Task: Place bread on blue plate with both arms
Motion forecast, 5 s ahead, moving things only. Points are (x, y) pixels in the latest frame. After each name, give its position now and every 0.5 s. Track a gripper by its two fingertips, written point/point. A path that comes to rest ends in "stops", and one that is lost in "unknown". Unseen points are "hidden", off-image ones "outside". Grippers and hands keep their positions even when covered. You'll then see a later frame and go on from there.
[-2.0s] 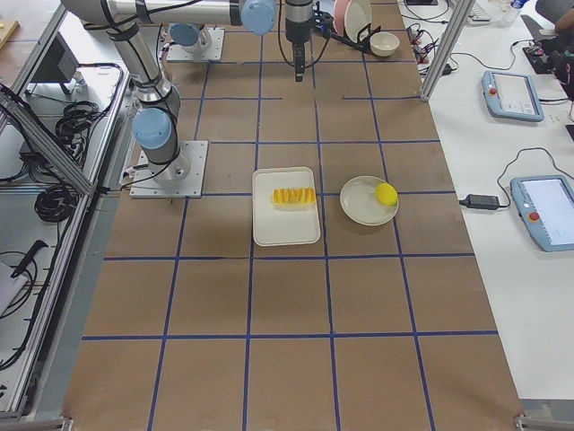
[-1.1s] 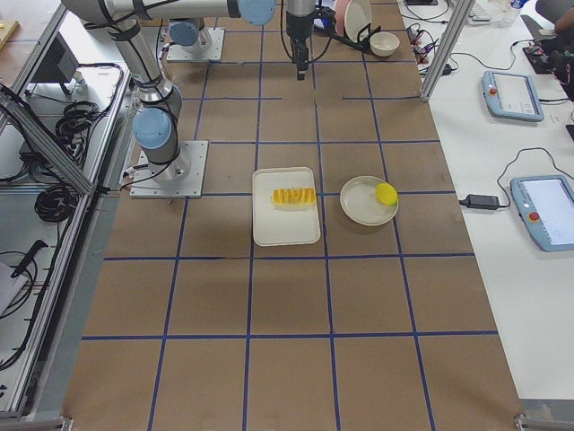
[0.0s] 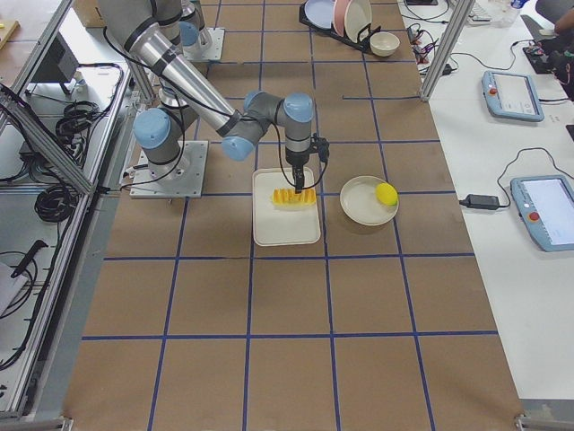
yellow-orange ridged bread: (294, 196) (293, 195) (291, 194) (294, 185) (302, 164) (314, 122) (322, 84) (327, 55) stops
robot's left gripper: outside outside outside outside outside outside outside outside (326, 3)/(326, 5) (325, 3)/(325, 4) outside
robot's right gripper: (296, 176)/(299, 193) (295, 186)/(297, 204) (290, 191)/(293, 205) (293, 193)/(294, 197) (305, 167)/(306, 170) (321, 113)/(322, 116) (328, 73)/(329, 75) (328, 59)/(329, 61) stops

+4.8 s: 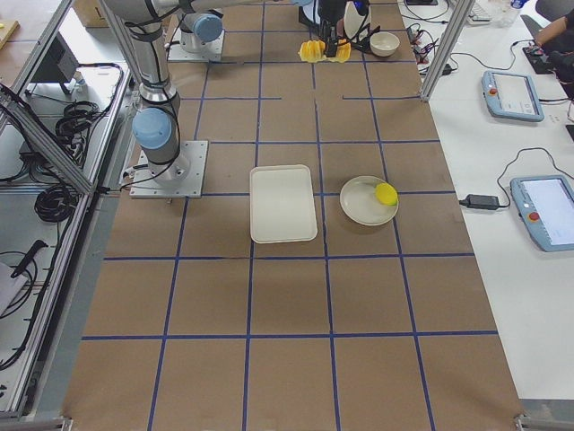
yellow-orange ridged bread: (325, 51) (324, 52) (324, 53) (324, 53) (324, 53) (324, 53) (324, 53) (326, 55) (333, 57) (332, 68) (327, 80)
blue plate: (318, 8) (314, 5) (309, 2) (302, 7) (300, 27) (311, 57) (314, 75) (316, 88) stops
robot's left gripper: (325, 0)/(325, 0) outside outside outside (305, 15)/(305, 15) (317, 46)/(317, 46) (323, 66)/(322, 67) (330, 57)/(329, 63) (324, 14)/(324, 23) outside outside
robot's right gripper: (326, 57)/(326, 59) (325, 57)/(326, 59) (325, 58)/(326, 60) (325, 58)/(325, 61) (325, 59)/(325, 61) (325, 59)/(325, 61) (325, 59)/(325, 61) (325, 60)/(326, 62) (334, 62)/(335, 64) (334, 73)/(334, 74) (327, 83)/(328, 84)

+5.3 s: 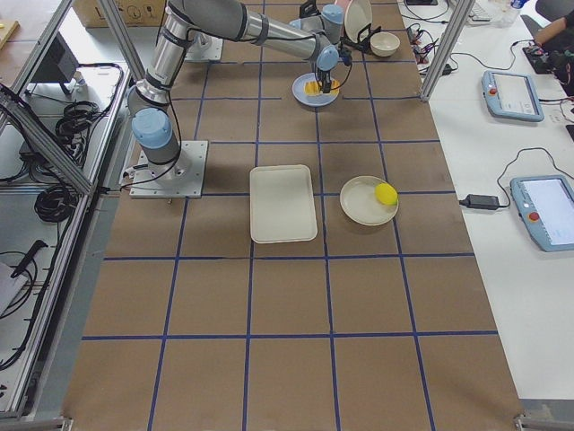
robot's right gripper: (322, 91)/(322, 92) (321, 92)/(322, 94) (320, 87)/(324, 96) (336, 59)/(341, 73) (372, 50)/(375, 66) (377, 62)/(380, 77) (366, 63)/(370, 77) (347, 49)/(350, 67) (323, 60)/(326, 77) stops

